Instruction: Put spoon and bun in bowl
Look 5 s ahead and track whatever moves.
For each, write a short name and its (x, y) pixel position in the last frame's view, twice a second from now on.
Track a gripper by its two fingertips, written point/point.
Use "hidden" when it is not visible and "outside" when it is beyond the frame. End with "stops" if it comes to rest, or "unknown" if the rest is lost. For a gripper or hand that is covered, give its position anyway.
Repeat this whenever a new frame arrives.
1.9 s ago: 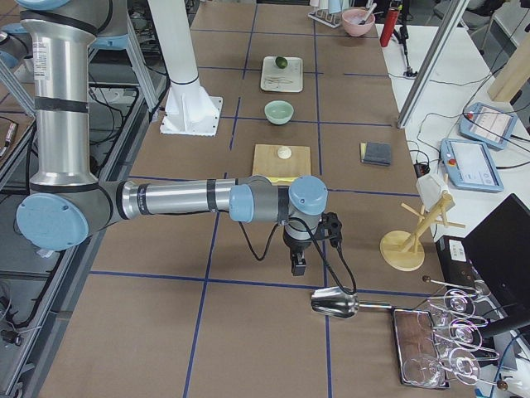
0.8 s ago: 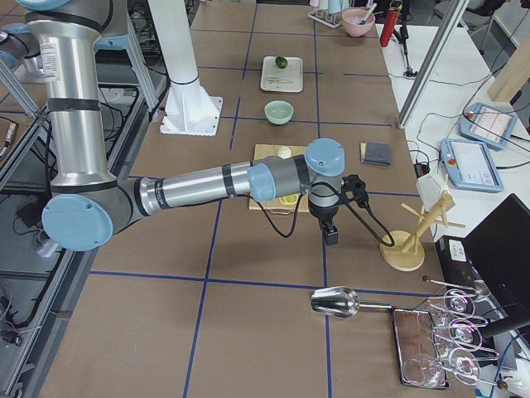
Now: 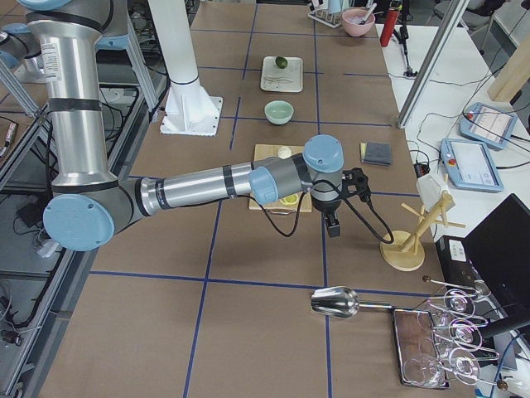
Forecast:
white spoon: (278, 80) (278, 80) (278, 80) (278, 80) (278, 81) (278, 81) (277, 81) (284, 80) (286, 91) (286, 104) (287, 108)
robot's left gripper: (320, 6)/(312, 12) (303, 39)/(298, 44) (290, 62)/(289, 69) (285, 74)/(285, 81) (284, 78)/(283, 84) (283, 80)/(283, 84) (283, 82)/(283, 83) (291, 80)/(291, 81) (298, 87)/(298, 88) (290, 102)/(291, 103) (286, 93)/(290, 102)

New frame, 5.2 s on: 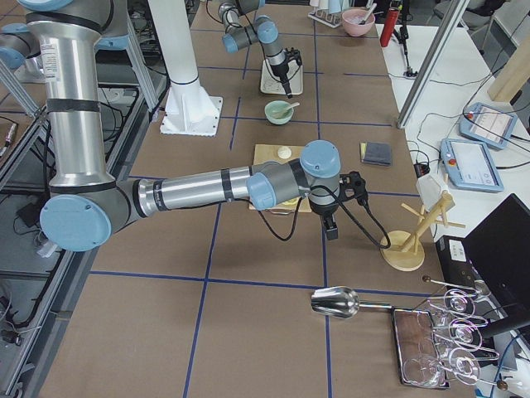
white round bun: (284, 152) (284, 152) (284, 152) (284, 152) (284, 153) (284, 153) (285, 153) (284, 146) (283, 130) (281, 114) (277, 111)
robot's left gripper: (291, 81)/(292, 92) (321, 41)/(316, 52) (324, 1)/(319, 10) outside outside stops
robot's right gripper: (322, 206)/(331, 232) (326, 177)/(337, 201) (325, 140)/(333, 161) (311, 120)/(317, 139) (288, 129)/(293, 145) (282, 139)/(286, 153) (282, 148)/(286, 159) (284, 149)/(285, 151) (286, 120)/(286, 122) (282, 107)/(282, 108) (281, 104)/(282, 113)

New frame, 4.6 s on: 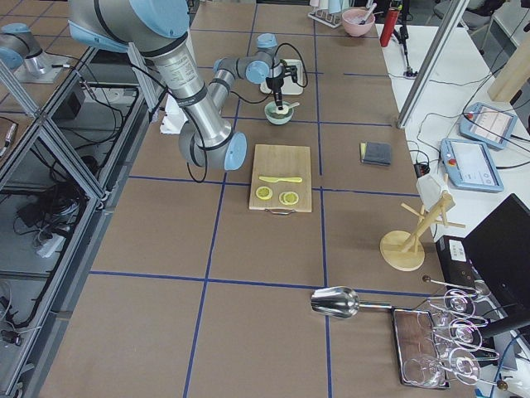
robot's right gripper: (281, 108)/(281, 110) (281, 102)/(282, 112) (296, 98)/(298, 110) (332, 129)/(342, 144) (339, 178)/(353, 198) (309, 232)/(318, 259) (297, 245)/(303, 273) stops

